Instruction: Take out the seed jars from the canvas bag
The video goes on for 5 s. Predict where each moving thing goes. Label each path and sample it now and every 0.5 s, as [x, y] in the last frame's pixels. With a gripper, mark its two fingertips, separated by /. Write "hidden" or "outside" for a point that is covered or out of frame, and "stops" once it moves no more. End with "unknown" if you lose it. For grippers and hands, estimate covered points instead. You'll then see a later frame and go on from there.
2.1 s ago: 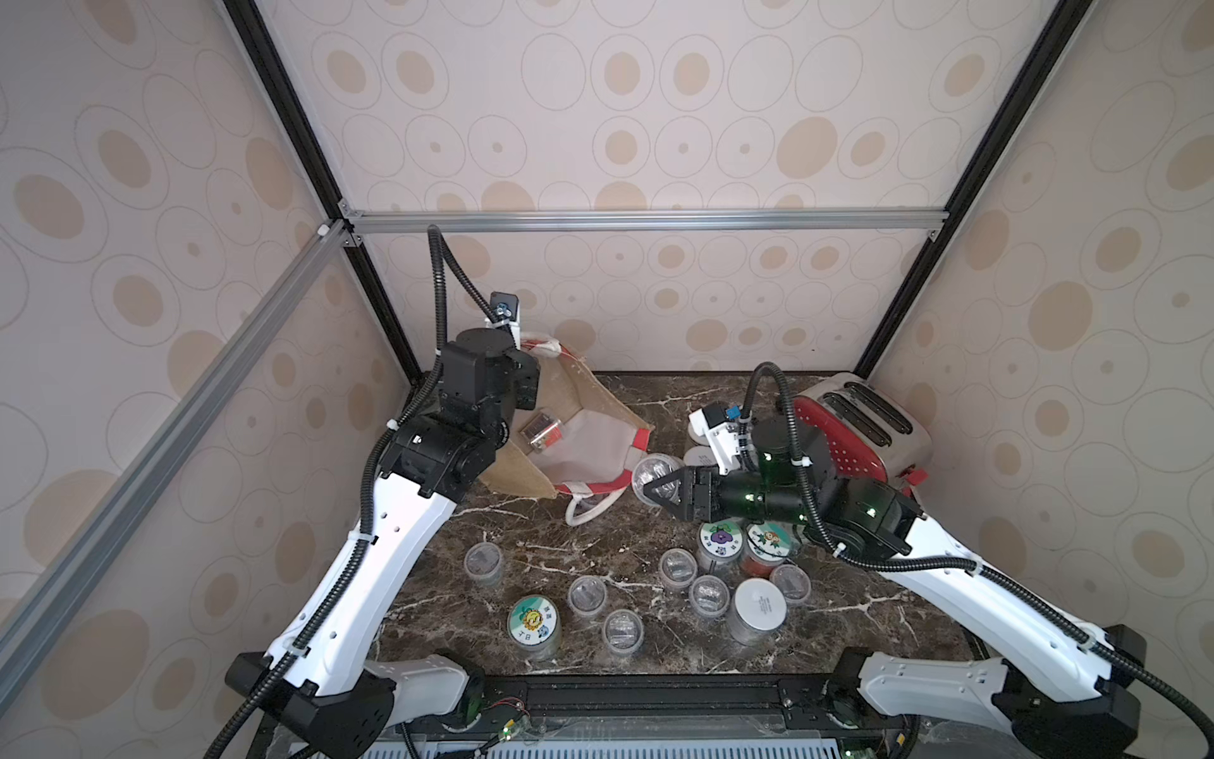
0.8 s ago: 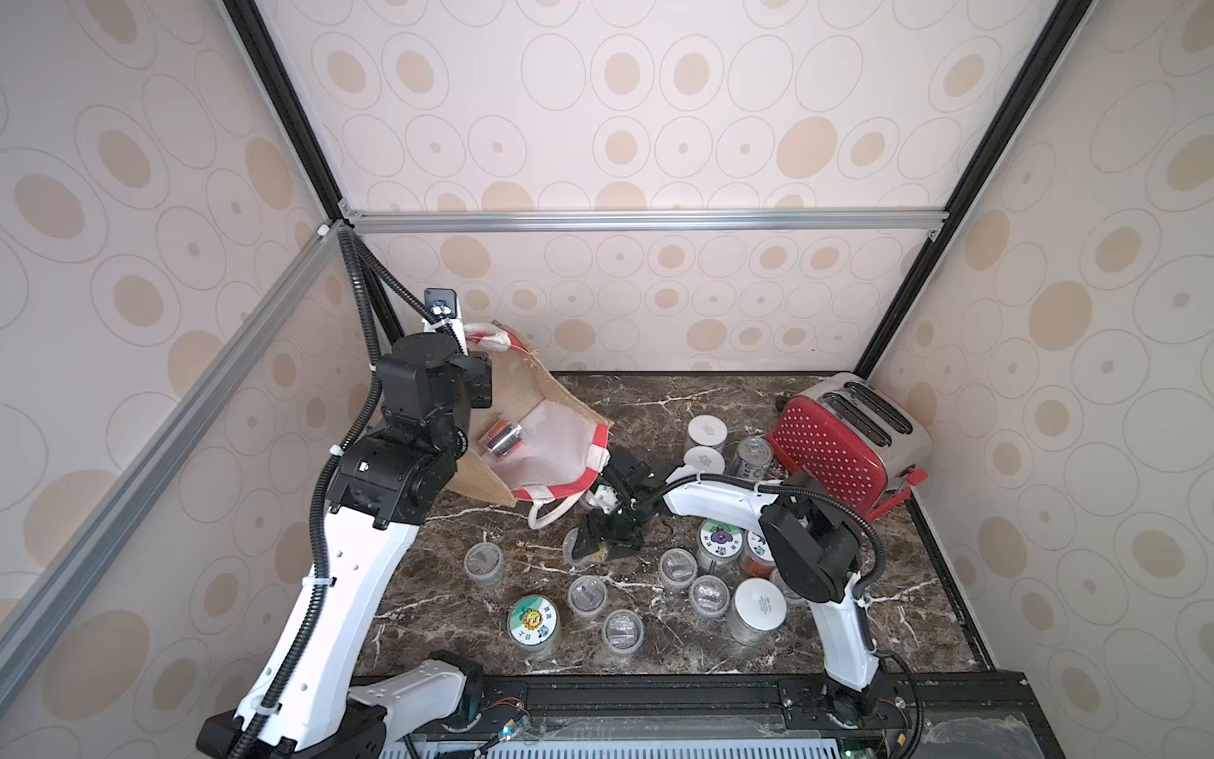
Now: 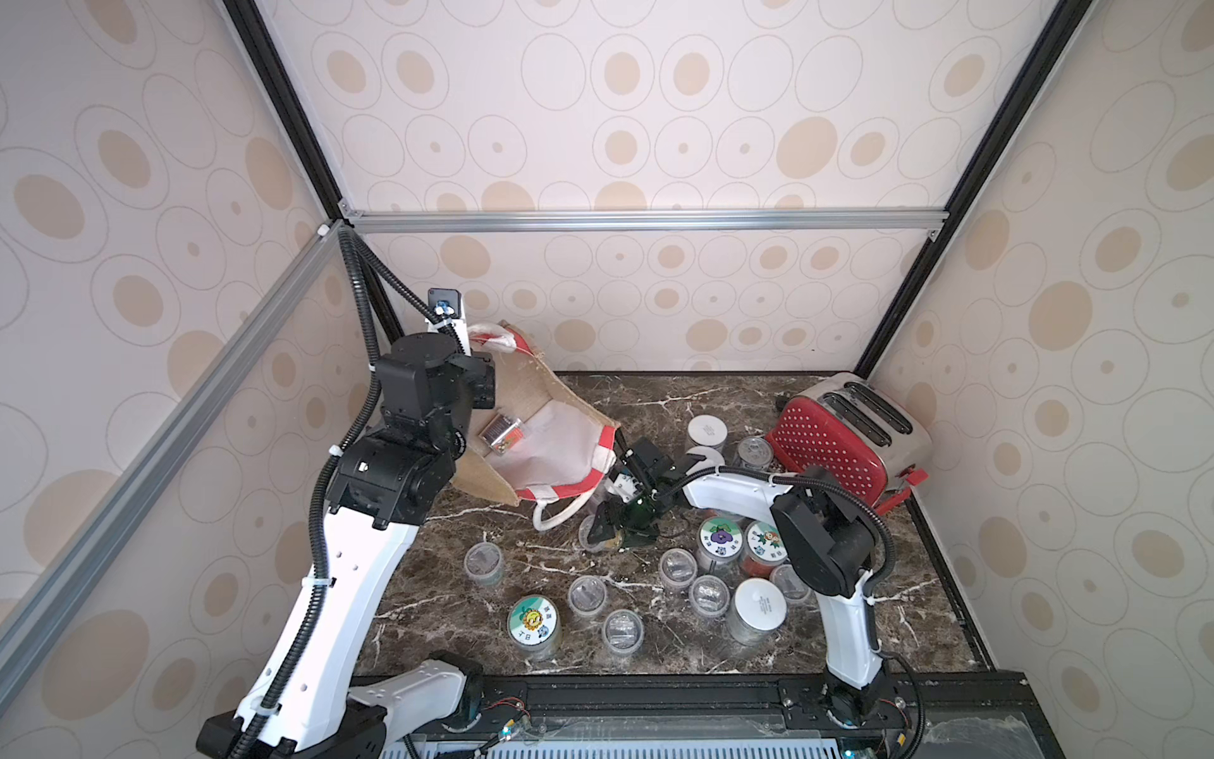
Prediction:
canvas bag with red trim: [531, 423] [533, 423] [534, 423] [535, 423] [535, 423] [521, 427] [505, 430] [500, 431] [499, 433] [503, 431] [508, 429]
seed jar with yellow label: [596, 537] [609, 539] [623, 548] [626, 561] [622, 565] [622, 565] [622, 565] [616, 564] [607, 562] [576, 548] [564, 539]
seed jar with purple label: [598, 503] [601, 507] [609, 516] [611, 525] [611, 526] hidden hidden hidden hidden hidden hidden
seed jar with red label: [503, 435] [505, 435] [505, 435] [507, 435] [507, 435] [496, 440] [485, 448] [481, 450] [480, 452] [483, 447] [487, 444]
robot's right gripper: [589, 543]/[616, 548] [596, 551]/[627, 557] [609, 545]/[643, 554] [617, 537]/[656, 544] [623, 541]/[664, 541] [601, 541]/[650, 534] [606, 555]/[655, 553] [604, 558]/[642, 559] [590, 552]/[623, 555] [571, 520]/[599, 527] [558, 530]/[582, 542]

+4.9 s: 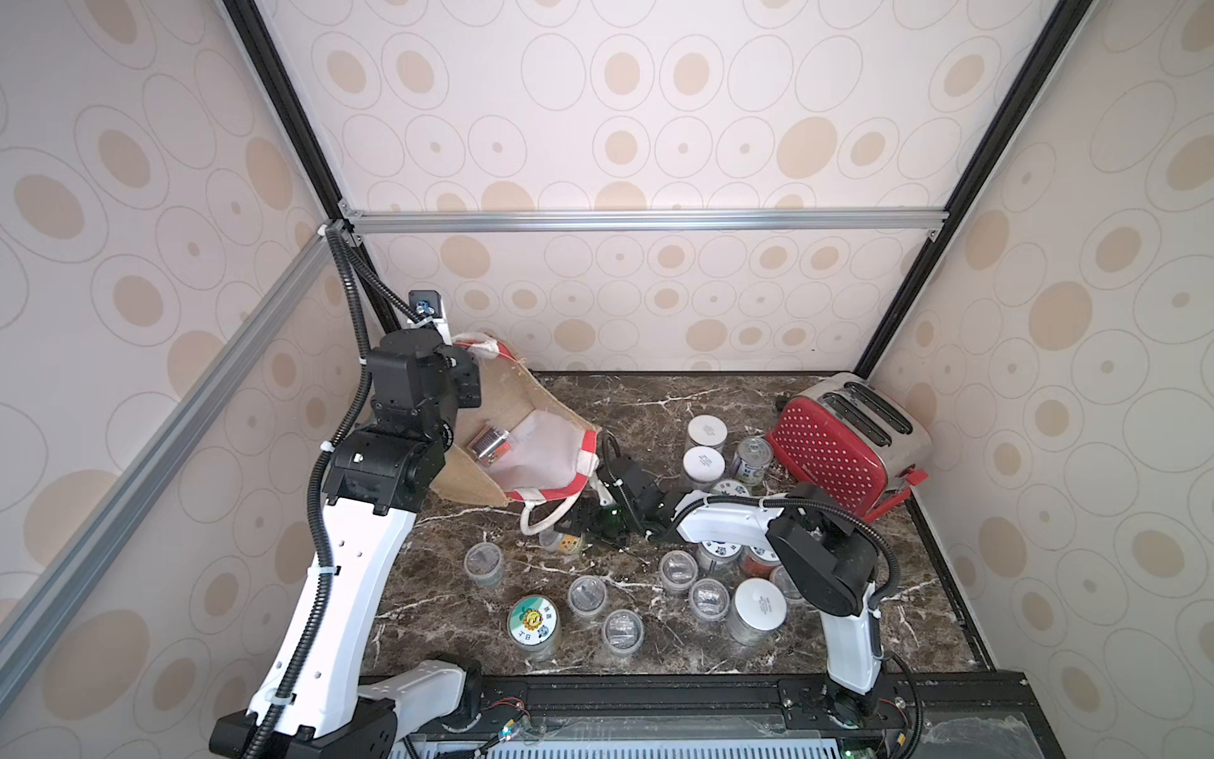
canvas bag with red trim: [508, 429] [508, 429] [509, 429] [512, 427] [514, 427] [516, 427] [516, 427] [518, 427] [522, 429] [531, 452] [541, 465]
seed jar with purple label: hidden [616, 497] [615, 502] [609, 524] [607, 520] [607, 518] [607, 513] [607, 509] [628, 505] [649, 510] [647, 518]
seed jar with red label: [488, 444] [486, 442] [485, 442] [489, 440] [491, 440] [493, 438] [493, 438] [495, 438] [499, 440] [524, 452] [543, 463]
robot's left gripper: [442, 351]/[446, 351] [442, 351]/[446, 351] [442, 351]/[446, 351] [444, 349]/[448, 349] [446, 348]/[450, 348] [449, 347]/[453, 347] [450, 346]/[454, 346] [452, 346]/[456, 346] [457, 348]/[461, 348] [489, 359]/[492, 361] [507, 372]/[510, 374]
robot's right gripper: [557, 530]/[582, 540] [568, 536]/[597, 552] [590, 538]/[631, 546] [604, 519]/[642, 501] [596, 536]/[623, 508] [606, 541]/[633, 513] [607, 540]/[631, 519] [607, 531]/[628, 513] [631, 526]/[655, 507] [653, 532]/[678, 511] [650, 540]/[686, 510]

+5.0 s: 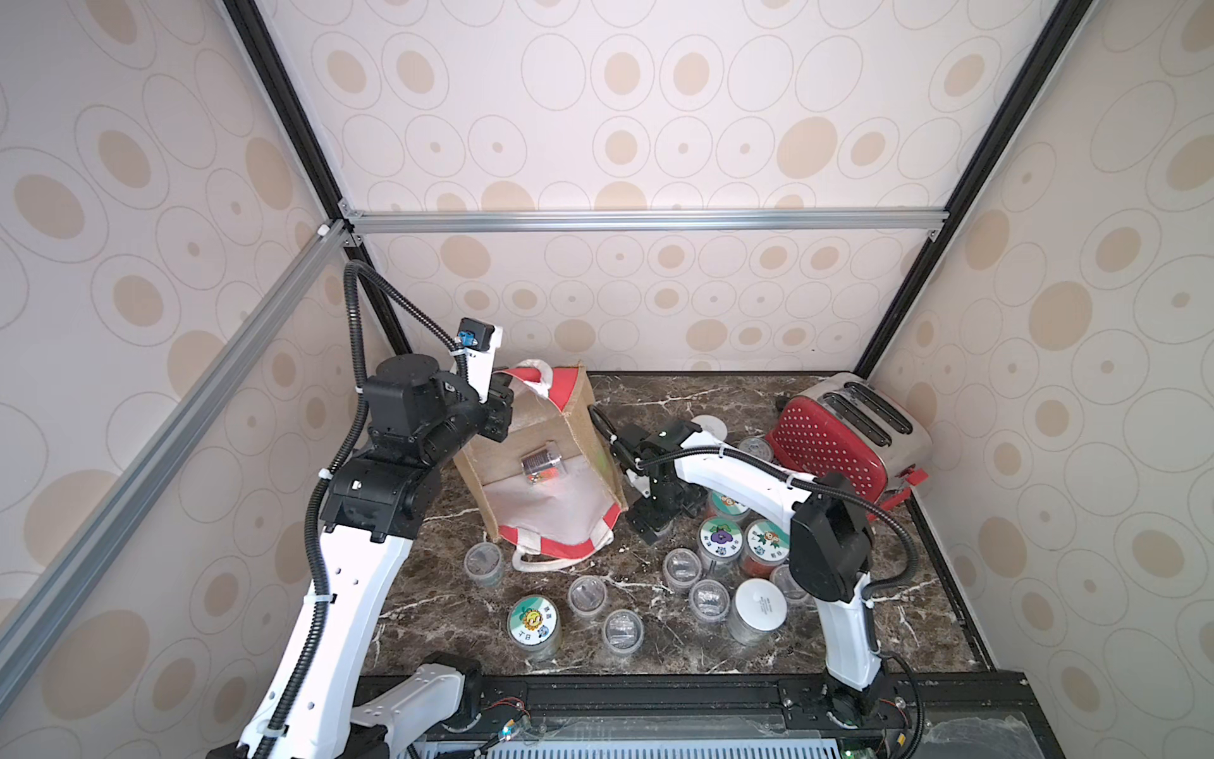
canvas bag with red trim: [541, 465] [551, 459] [558, 442] [563, 455] [561, 455] [557, 462] [559, 468] [575, 471] [587, 470] stops
robot's left gripper: [507, 372]/[510, 374] [509, 371]/[512, 371] [517, 369]/[521, 369] [541, 379]/[544, 379] [557, 391]/[560, 391] [551, 387]/[554, 387] [561, 383]/[564, 383] [569, 384]/[572, 384] [577, 399]/[580, 400] [584, 405]/[587, 406] [590, 411]/[592, 412]
robot's right gripper: [650, 540]/[686, 510] [640, 480]/[685, 470] [561, 469]/[605, 479] [560, 481]/[602, 489] [554, 468]/[594, 481] [538, 502]/[575, 493] [531, 506]/[565, 482] [556, 489]/[597, 481] [556, 476]/[595, 484] [565, 464]/[601, 482] [574, 463]/[597, 478]

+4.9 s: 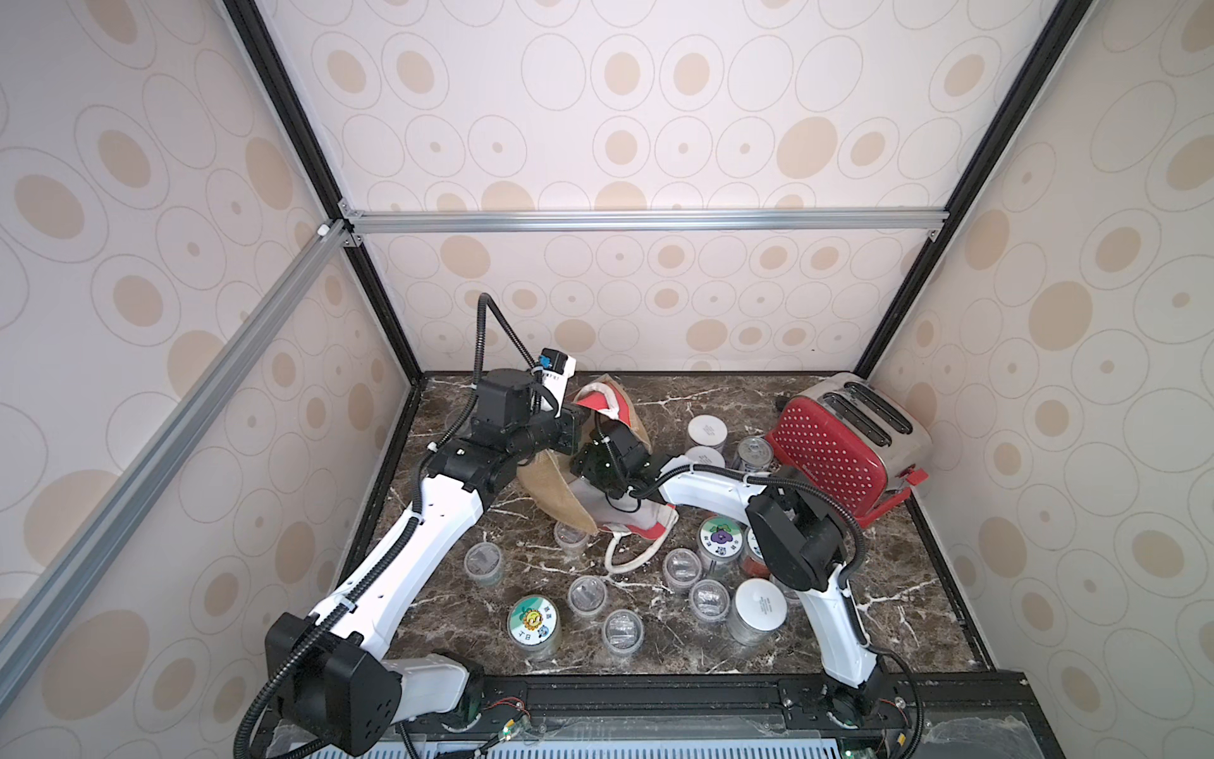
canvas bag with red trim: [594, 467] [596, 463] [599, 455] [594, 444] [611, 385] [605, 387] [616, 394] stops
seed jar with yellow label: [573, 533] [573, 533] [573, 533] [573, 533] [573, 533] [573, 533] [573, 533] [573, 533] [569, 533] [548, 529] [543, 528]
seed jar with red label: hidden hidden [584, 448] [607, 427] [647, 412] [662, 429] [652, 461] [623, 505] [601, 534] [580, 528] [577, 516]
robot's left gripper: [589, 411]/[591, 412] [586, 410]/[589, 411] [570, 394]/[573, 395] [569, 375]/[572, 376] [581, 327]/[584, 327] [566, 354]/[567, 353] [560, 357]/[579, 336] [529, 347]/[563, 323] [497, 401]/[540, 382] [498, 410]/[540, 392] [497, 411]/[540, 394]
robot's right gripper: [572, 462]/[598, 479] [577, 464]/[595, 475] [564, 451]/[586, 454] [587, 442]/[611, 441] [626, 428]/[652, 425] [644, 446]/[670, 443] [641, 479]/[665, 471] [610, 531]/[629, 516] [602, 552]/[620, 536] [579, 546]/[596, 530] [573, 531]/[591, 517]

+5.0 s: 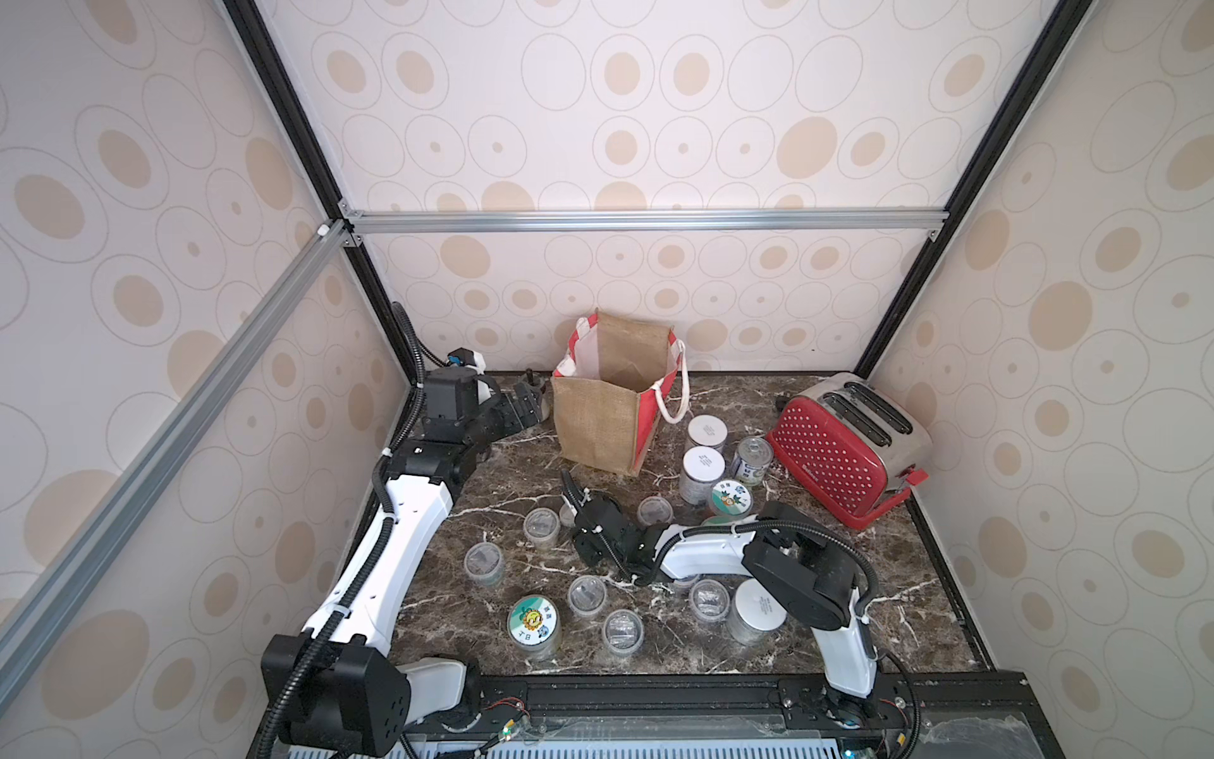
red polka-dot toaster: [850, 448] [850, 448] [850, 448] [850, 448] [850, 448] [849, 446] [835, 425] [827, 412] stops
robot's left gripper: [497, 411]/[540, 394] [497, 409]/[540, 392] [503, 439]/[548, 424] [466, 484]/[514, 464] [456, 497]/[505, 476] [439, 495]/[491, 476] [432, 500]/[484, 483] [432, 502]/[484, 486] [447, 494]/[497, 485] [453, 477]/[503, 472] [455, 478]/[505, 474]
robot's right gripper: [573, 531]/[591, 517] [571, 534]/[600, 511] [582, 516]/[622, 486] [678, 519]/[723, 495] [802, 507]/[860, 517] [831, 506]/[883, 526] [816, 475]/[863, 489] [807, 454]/[853, 465] [807, 483]/[854, 494] [790, 481]/[836, 487] [773, 472]/[817, 474]

